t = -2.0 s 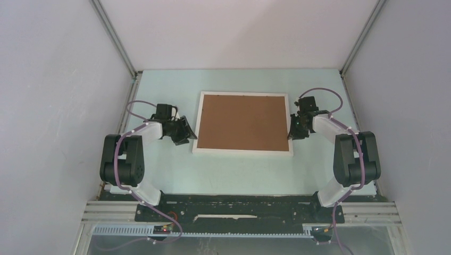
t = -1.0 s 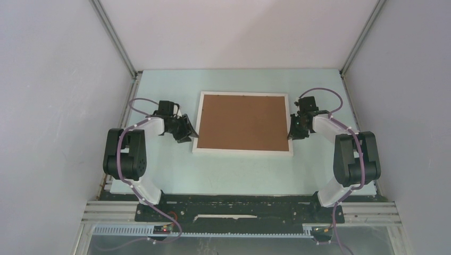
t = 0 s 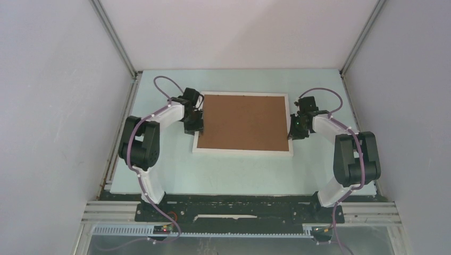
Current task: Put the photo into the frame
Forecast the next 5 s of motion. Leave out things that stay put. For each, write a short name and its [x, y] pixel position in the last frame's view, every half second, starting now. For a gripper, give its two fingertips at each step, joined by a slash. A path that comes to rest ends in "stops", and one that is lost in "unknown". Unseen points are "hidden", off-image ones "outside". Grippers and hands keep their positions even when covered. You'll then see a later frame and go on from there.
white picture frame with brown backing: [244, 123] [244, 123] [244, 122] [245, 121] [246, 120] [247, 123] [234, 138] [229, 145] stops
robot's left gripper: [195, 135]/[202, 134] [186, 131]/[202, 129] [205, 163]/[215, 148] [202, 147]/[211, 133] [202, 145]/[214, 132] [201, 141]/[213, 129] [191, 117]/[205, 108] [186, 137]/[198, 131] [193, 144]/[198, 141] stops
robot's right gripper: [289, 138]/[291, 138] [290, 138]/[291, 139] [292, 143]/[292, 143] [275, 110]/[289, 112] [260, 88]/[272, 86] [271, 100]/[279, 100] [264, 142]/[274, 144] [269, 156]/[273, 158] [266, 162]/[268, 162] [267, 161]/[270, 162] [270, 161]/[272, 162]

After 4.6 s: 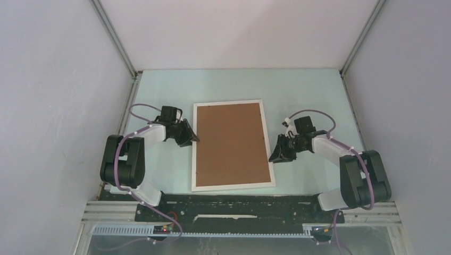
robot's left gripper: [194, 143]/[199, 140] [194, 143]/[199, 140] [195, 143]/[199, 140] [195, 143]/[199, 140] [195, 143]/[199, 140] [195, 143]/[199, 140] [192, 145]/[200, 140] [187, 151]/[200, 143] [191, 149]/[202, 141] [195, 139]/[208, 132] [190, 142]/[196, 138]
robot's right gripper: [269, 160]/[272, 161] [270, 162]/[272, 163] [269, 163]/[271, 163] [269, 163]/[271, 163] [270, 163]/[271, 163] [269, 162]/[270, 161] [263, 149]/[272, 147] [262, 144]/[267, 144] [267, 144]/[273, 144] [273, 143]/[273, 143] [274, 143]/[274, 143]

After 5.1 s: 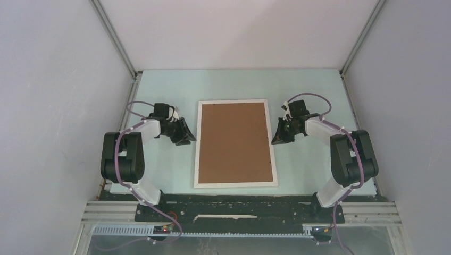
white picture frame with brown backing: [235, 142] [235, 142] [235, 142] [235, 142] [235, 142] [235, 142] [236, 139] [240, 133] stops
robot's left gripper: [191, 142]/[196, 139] [193, 143]/[199, 140] [194, 143]/[199, 140] [194, 142]/[200, 140] [195, 139]/[201, 141] [195, 135]/[202, 140] [181, 138]/[195, 134] [203, 137]/[213, 131] [193, 135]/[206, 131] [192, 147]/[198, 146] [193, 149]/[198, 148]

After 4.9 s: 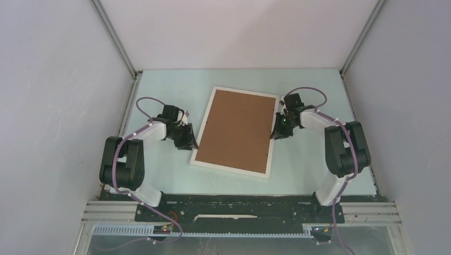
white picture frame with brown backing: [237, 131] [237, 131] [237, 131] [236, 131] [236, 133] [235, 137] stops
robot's left gripper: [192, 149]/[198, 148] [195, 149]/[201, 148] [191, 147]/[205, 147] [189, 171]/[201, 157] [194, 164]/[202, 150] [175, 146]/[189, 135] [182, 153]/[195, 141] [186, 134]/[198, 123] [177, 137]/[185, 130] [180, 140]/[187, 134] [180, 139]/[187, 133]
robot's right gripper: [272, 138]/[273, 138] [272, 138]/[273, 138] [271, 138]/[273, 138] [268, 141]/[272, 142] [268, 149]/[268, 149] [264, 153]/[276, 155] [270, 102]/[281, 105] [281, 126]/[286, 128] [281, 140]/[285, 141] stops

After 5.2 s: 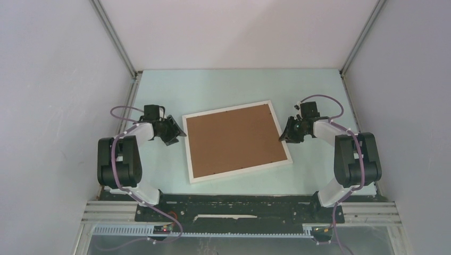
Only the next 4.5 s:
robot's left gripper: [178, 140]/[185, 135] [179, 141]/[185, 136] [179, 139]/[186, 134] [178, 138]/[184, 134] [179, 136]/[184, 132] [178, 136]/[184, 133] [179, 135]/[186, 132] [180, 133]/[186, 131] [180, 131]/[187, 131] [192, 126]/[199, 129]

